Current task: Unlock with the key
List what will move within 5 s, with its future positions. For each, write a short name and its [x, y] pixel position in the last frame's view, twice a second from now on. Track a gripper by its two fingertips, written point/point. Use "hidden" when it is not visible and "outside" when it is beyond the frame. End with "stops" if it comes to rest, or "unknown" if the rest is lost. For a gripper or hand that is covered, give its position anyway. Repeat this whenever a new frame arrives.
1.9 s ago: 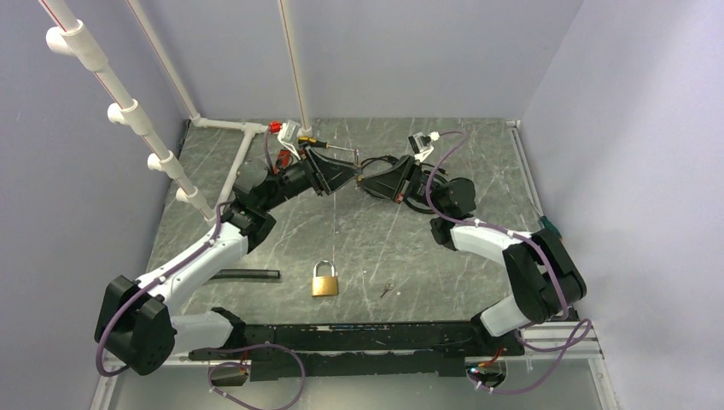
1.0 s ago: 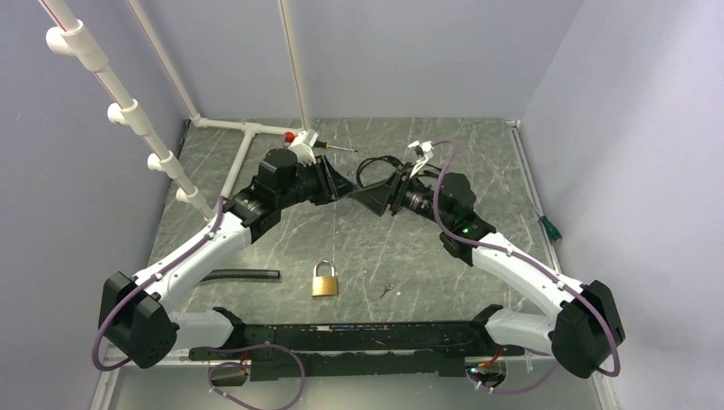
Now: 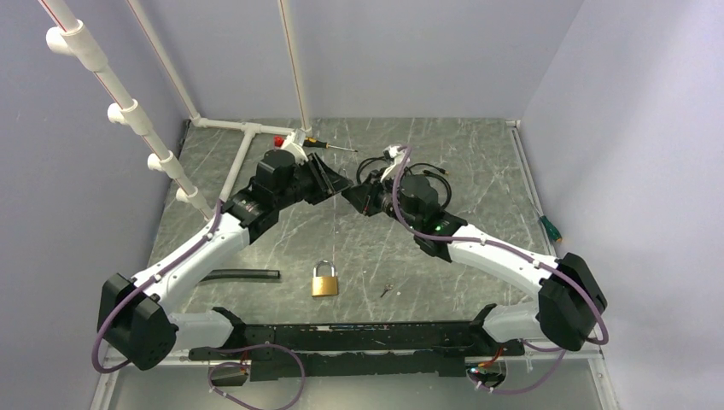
small brass padlock: hidden hidden hidden hidden hidden [364, 190] [352, 203] [348, 205] [342, 204] [349, 203] [376, 205]
robot's left gripper: [345, 186]/[351, 183] [338, 185]/[344, 179] [334, 185]/[340, 178] [331, 186]/[337, 179] [325, 183]/[333, 180] [314, 180]/[322, 179] [338, 192]/[341, 193] [343, 198]/[344, 199] [346, 192]/[348, 193] [332, 190]/[334, 190] [290, 186]/[295, 186]
robot's right gripper: [345, 191]/[347, 190] [340, 188]/[343, 187] [337, 187]/[340, 186] [336, 188]/[339, 187] [348, 193]/[351, 192] [364, 200]/[367, 199] [354, 213]/[356, 212] [349, 215]/[351, 213] [340, 214]/[342, 213] [344, 211]/[345, 211] [374, 211]/[376, 211]

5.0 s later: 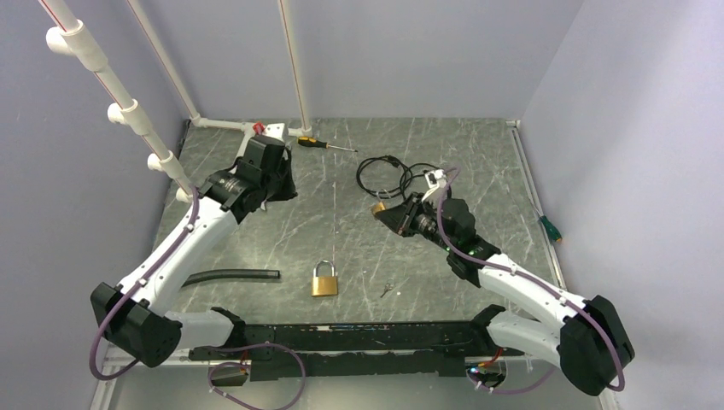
small brass padlock: [379, 205] [388, 230] [371, 231] stops
robot's left gripper: [289, 187]/[294, 187] [276, 195]/[281, 195] [273, 193]/[278, 194] [272, 193]/[277, 193] [274, 195]/[281, 196] [294, 217]/[308, 219] [308, 262]/[336, 270] [315, 269]/[340, 278] [319, 266]/[343, 275] [321, 265]/[344, 273] [329, 263]/[351, 271]
robot's right gripper: [377, 213]/[379, 214] [387, 235]/[389, 236] [369, 234]/[372, 235] [366, 230]/[379, 237] [379, 231]/[399, 234] [379, 251]/[398, 247] [382, 257]/[402, 253] [391, 274]/[403, 273] [387, 279]/[395, 278] [387, 279]/[389, 279] [388, 274]/[388, 274]

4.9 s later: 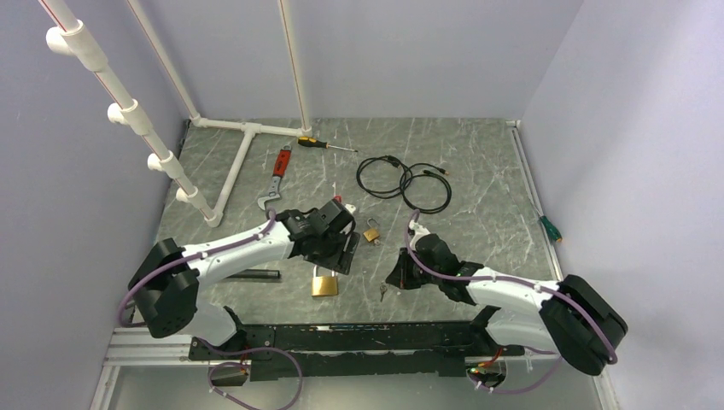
small silver keys on a ring: [382, 291] [386, 272] [387, 251] [384, 240] [385, 239] [387, 239] [388, 241] [373, 251] [349, 277] [347, 288] [347, 290]
robot's left gripper: [326, 263]/[348, 271] [342, 260]/[361, 270] [355, 254]/[366, 273] [371, 238]/[379, 259] [383, 232]/[388, 248] [387, 237]/[389, 244] [392, 241]/[392, 241] [375, 257]/[375, 257] [337, 292]/[337, 292] [344, 300]/[344, 300] [347, 300]/[347, 300]
robot's right gripper: [387, 279]/[388, 279] [390, 265]/[390, 265] [393, 247]/[393, 247] [392, 233]/[392, 233] [392, 231]/[393, 231] [392, 230]/[393, 230] [393, 230]/[396, 229] [388, 242]/[401, 234] [365, 271]/[370, 255] [362, 292]/[357, 274] [354, 297]/[350, 283]

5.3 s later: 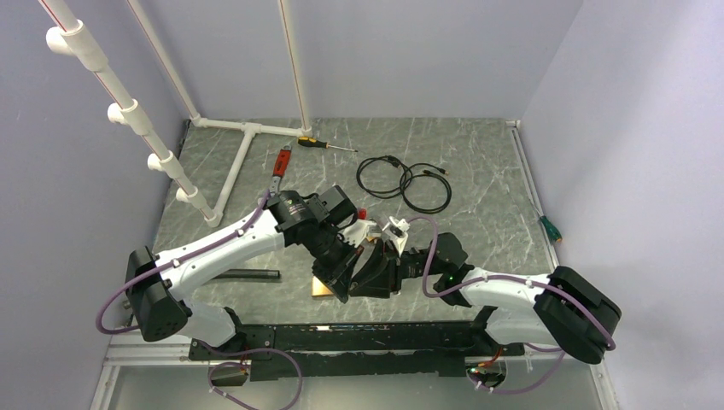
small silver keys on a ring: [347, 291] [346, 291] [347, 290] [353, 270] [356, 261] [367, 254] [382, 245] [382, 247] [382, 249] [386, 247] [393, 246]
robot's left gripper: [347, 300]/[347, 300] [345, 300]/[345, 300] [343, 299]/[344, 300] [332, 273]/[343, 286] [347, 255]/[354, 266] [312, 239]/[344, 250] [290, 269]/[324, 270] [301, 282]/[334, 281] [305, 285]/[337, 286] [311, 285]/[333, 284] [315, 279]/[337, 274]
robot's right gripper: [350, 293]/[347, 285] [349, 290]/[347, 286] [348, 289]/[348, 288] [357, 265]/[357, 264] [360, 257]/[360, 257] [387, 241]/[388, 241] [390, 244]/[391, 244] [390, 246]/[390, 246] [390, 247]/[390, 247] [393, 245]/[393, 245] [400, 244]/[400, 244]

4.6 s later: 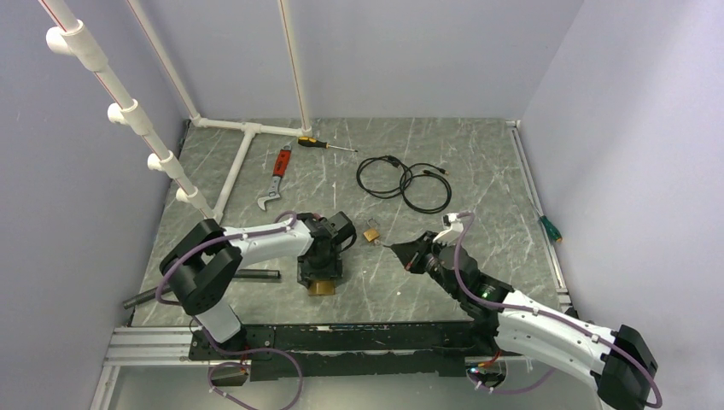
large brass padlock: [321, 281] [324, 272] [327, 270] [329, 269] [331, 267] [358, 217] [367, 212] stops
small silver keys on a ring: [387, 246] [395, 246] [397, 246] [398, 246] [400, 246] [410, 225] [413, 216] [399, 217] [387, 219] [379, 220] [381, 220]
robot's left gripper: [311, 285]/[333, 283] [316, 278]/[337, 270] [316, 277]/[343, 266] [315, 277]/[340, 270] [322, 271]/[342, 268] [356, 217]/[372, 208] [371, 218]/[381, 203] stops
robot's right gripper: [394, 245]/[395, 245] [402, 245]/[402, 245] [403, 245]/[404, 245] [404, 244]/[404, 244] [407, 245]/[408, 245] [415, 225]/[416, 225] [420, 216]/[421, 216] [394, 220]/[395, 220] [387, 221]/[387, 221] stops

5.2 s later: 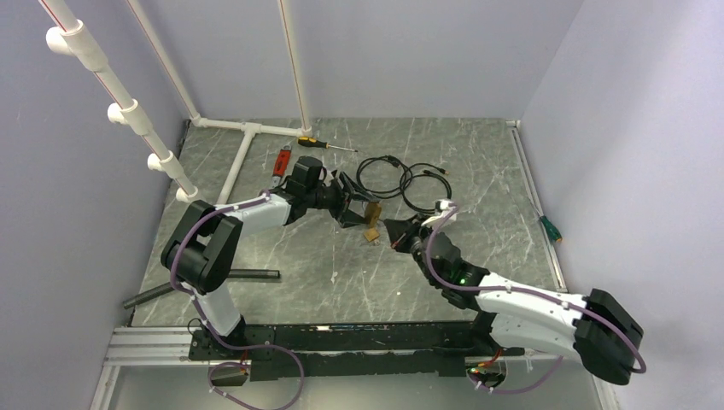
large brass padlock: [366, 211] [365, 211] [364, 212] [363, 213] [362, 211] [360, 209] [358, 208] [356, 208] [341, 213] [328, 227] [325, 229]
small silver keys on a ring: [381, 220] [396, 214] [402, 217] [404, 219] [392, 220] [379, 221] [375, 219] [372, 216] [358, 229] [343, 247] [337, 246]
robot's left gripper: [370, 219]/[377, 201] [368, 218]/[374, 199] [367, 219]/[374, 201] [366, 221]/[373, 203] [364, 222]/[371, 204] [364, 217]/[370, 199] [362, 215]/[368, 196] [359, 217]/[365, 199] [343, 219]/[355, 203] [326, 237]/[341, 222] [322, 239]/[338, 225]
robot's right gripper: [388, 219]/[388, 219] [419, 214]/[420, 214] [417, 219]/[418, 219] [410, 220]/[410, 220] [389, 223]/[390, 223] [382, 221]/[383, 222] [381, 220]/[382, 220] [378, 216]/[378, 216] [360, 241]/[360, 240] [343, 251]/[343, 251] [335, 252]/[335, 251]

